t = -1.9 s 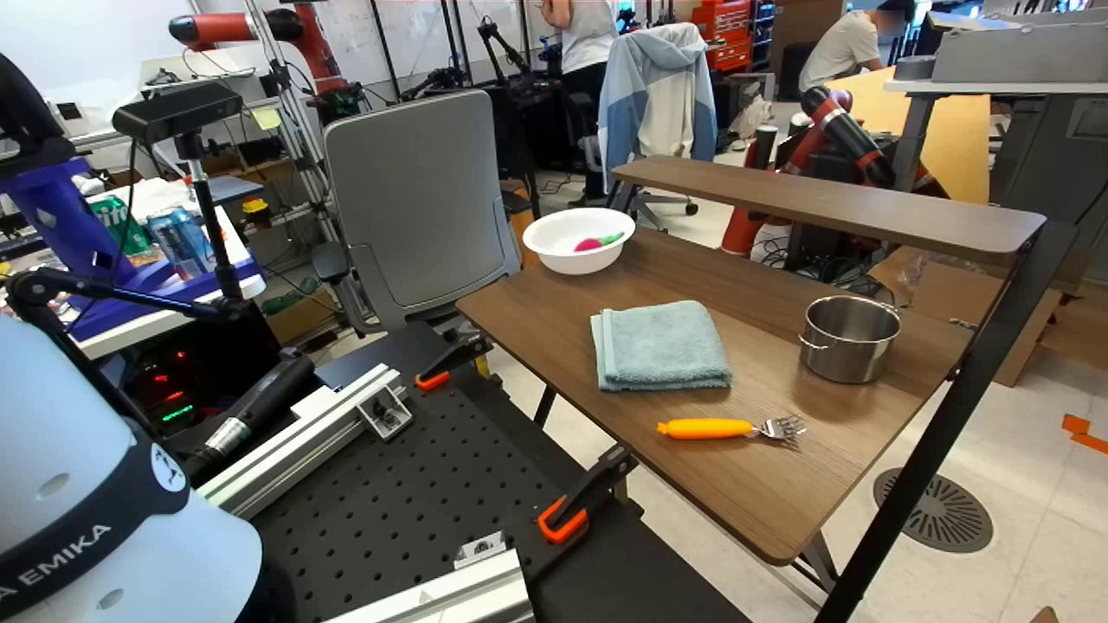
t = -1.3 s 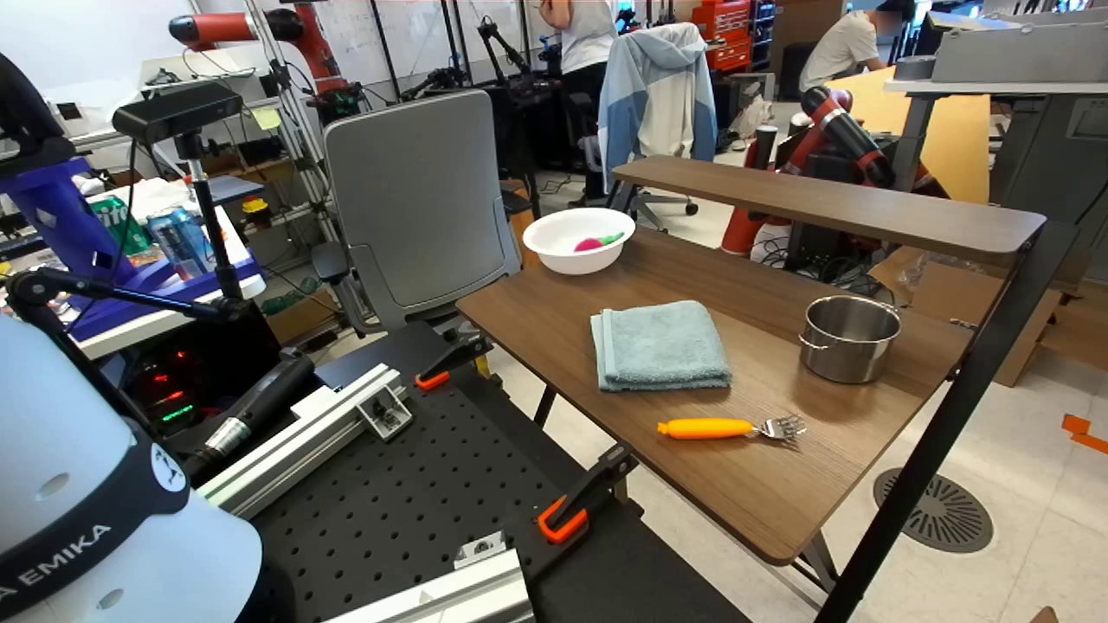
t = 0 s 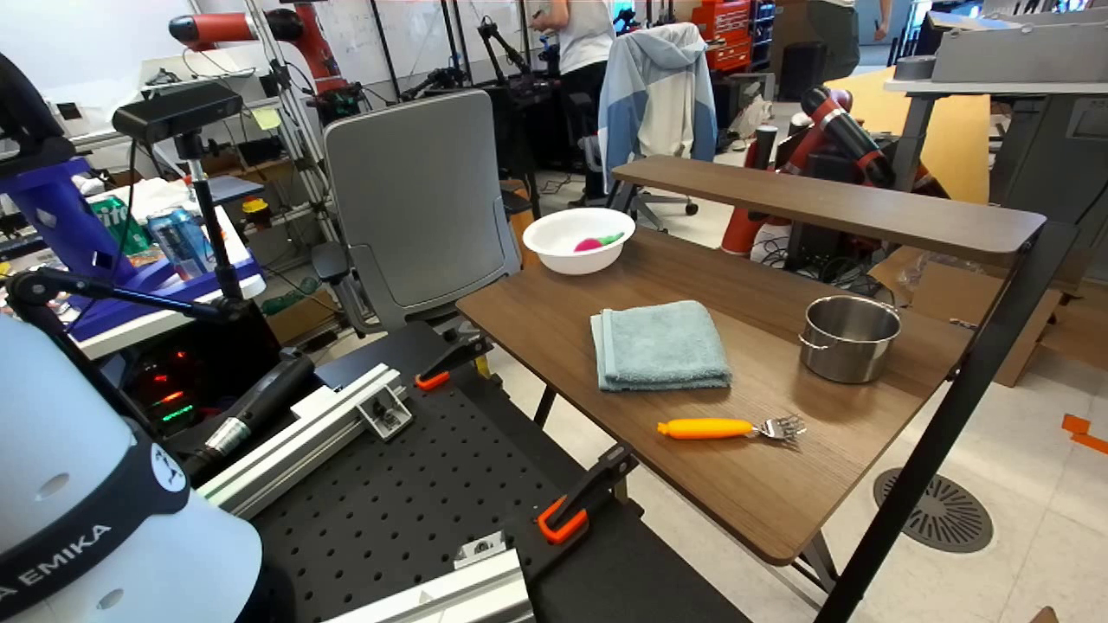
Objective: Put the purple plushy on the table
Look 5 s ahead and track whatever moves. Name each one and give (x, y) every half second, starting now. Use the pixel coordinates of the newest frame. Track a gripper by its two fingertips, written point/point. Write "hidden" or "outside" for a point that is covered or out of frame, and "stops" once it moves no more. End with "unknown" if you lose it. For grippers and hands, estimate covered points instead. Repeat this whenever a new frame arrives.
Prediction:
gripper: outside outside outside (465, 11)/(420, 17) (515, 53)/(477, 47) (525, 102)/(493, 90) (534, 149)/(506, 136) (545, 190)/(519, 177) (556, 219)/(534, 205) (570, 229)/(550, 215) (578, 242)/(561, 227)

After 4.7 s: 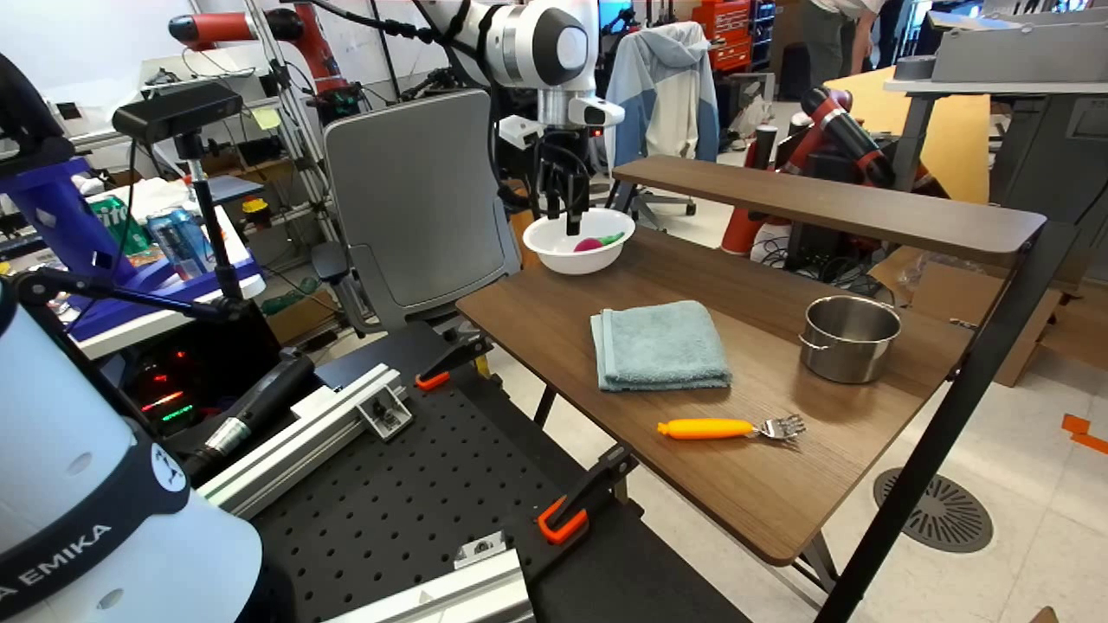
purple plush radish with green leaves: (594, 247) (594, 247) (594, 247) (594, 247) (594, 247) (596, 249) (595, 246) (587, 226) (581, 211) (597, 218) (635, 237)
gripper: (573, 233)/(554, 219) (580, 245)/(565, 230) (585, 249)/(572, 233) (588, 252)/(577, 236) (590, 256)/(581, 243) (586, 254)/(584, 250) (586, 250)/(585, 249) (577, 228)/(576, 227) (568, 203)/(567, 202) (583, 219)/(582, 218) (622, 239)/(621, 238)

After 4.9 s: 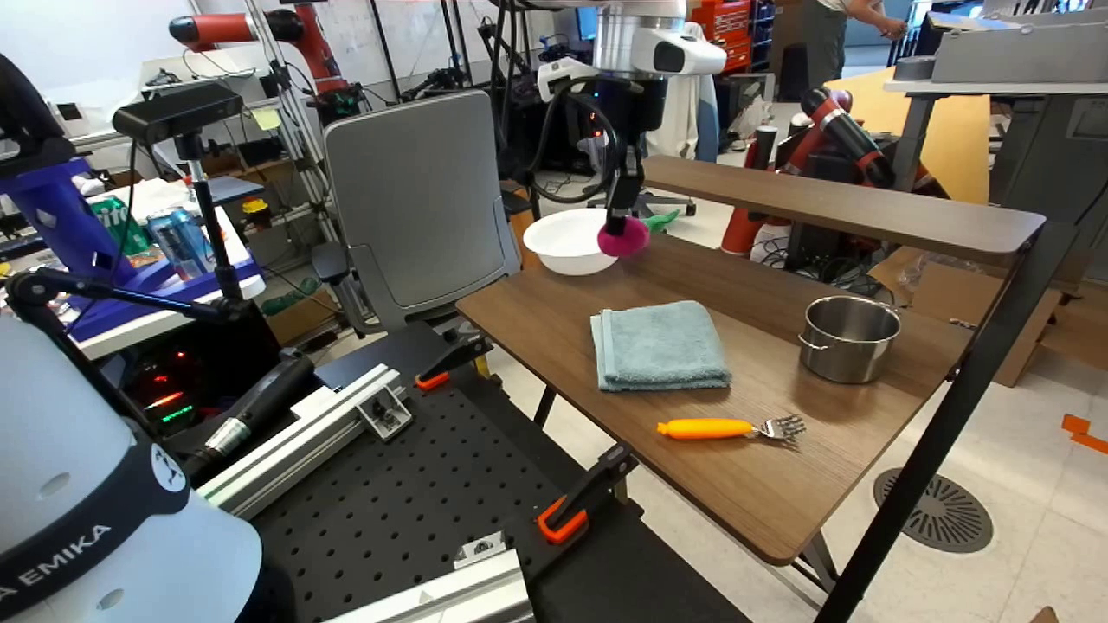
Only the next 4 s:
purple plush radish with green leaves: (630, 234) (667, 259) (703, 270) (737, 280) (736, 302) (740, 314) stops
gripper: (616, 234)/(615, 232) (652, 257)/(652, 255) (687, 269)/(686, 267) (720, 278)/(720, 276) (719, 298)/(719, 296) (722, 316)/(724, 304) (727, 316)/(734, 283) (713, 259)/(721, 221) (681, 243)/(688, 204)

